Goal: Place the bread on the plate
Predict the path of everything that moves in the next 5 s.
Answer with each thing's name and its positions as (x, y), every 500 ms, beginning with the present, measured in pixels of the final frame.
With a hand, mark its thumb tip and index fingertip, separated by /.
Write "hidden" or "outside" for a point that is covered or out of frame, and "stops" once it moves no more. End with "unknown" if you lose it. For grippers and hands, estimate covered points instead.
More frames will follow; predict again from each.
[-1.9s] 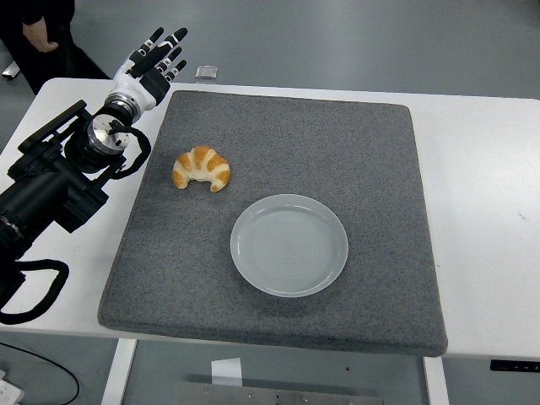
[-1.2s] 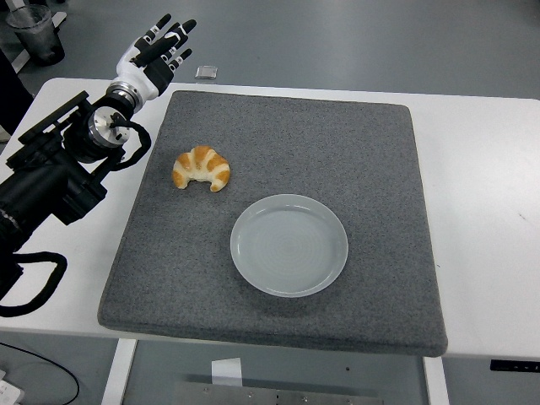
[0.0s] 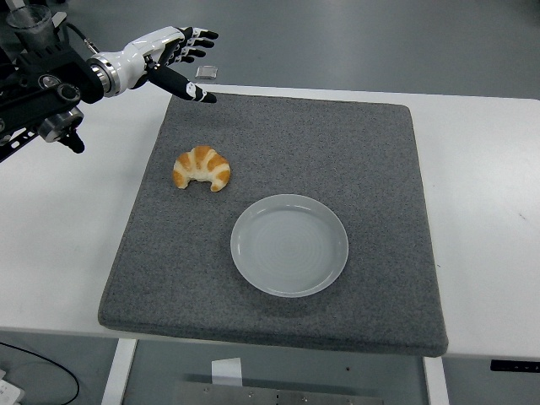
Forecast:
croissant: (202, 167) (202, 167) (202, 167) (202, 167) (202, 167) (202, 167) (202, 166) (206, 163) (210, 156) (223, 104) (239, 47)
five-fingered robot hand: (215, 100)/(217, 35) (206, 143)/(229, 82) (186, 160)/(224, 106) (178, 170)/(222, 122) (186, 181)/(231, 136) (197, 192)/(240, 149) (202, 186)/(238, 154) (210, 179)/(235, 159) (214, 171)/(237, 155) (229, 120)/(253, 101) (246, 66)/(273, 45)

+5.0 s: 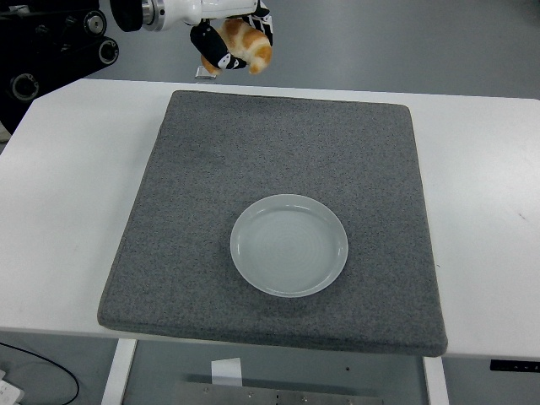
croissant: (237, 46) (290, 79) (325, 129) (325, 176) (300, 206) (279, 222) (273, 229) (277, 233) (279, 234) (281, 234) (283, 231)
five-fingered robot hand: (244, 64)/(271, 43) (296, 98)/(327, 79) (330, 147)/(364, 132) (328, 193)/(362, 181) (303, 223)/(337, 213) (282, 238)/(313, 229) (275, 244)/(305, 236) (279, 247)/(308, 240) (281, 249)/(310, 241) (282, 249)/(318, 237) (282, 249)/(337, 223)

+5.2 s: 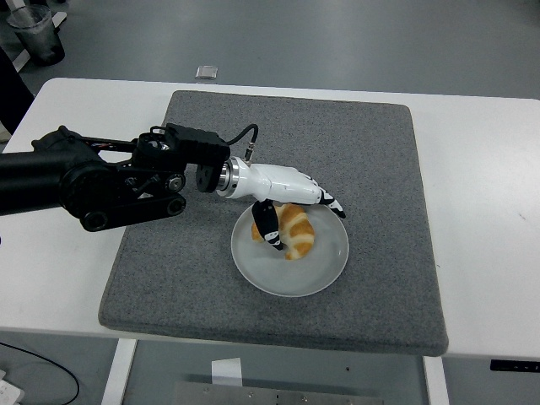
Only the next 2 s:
five-fingered robot hand: (281, 248)/(344, 217) (319, 207)/(380, 155) (327, 110)/(360, 31) (245, 19)/(233, 5) (204, 0)/(175, 0)

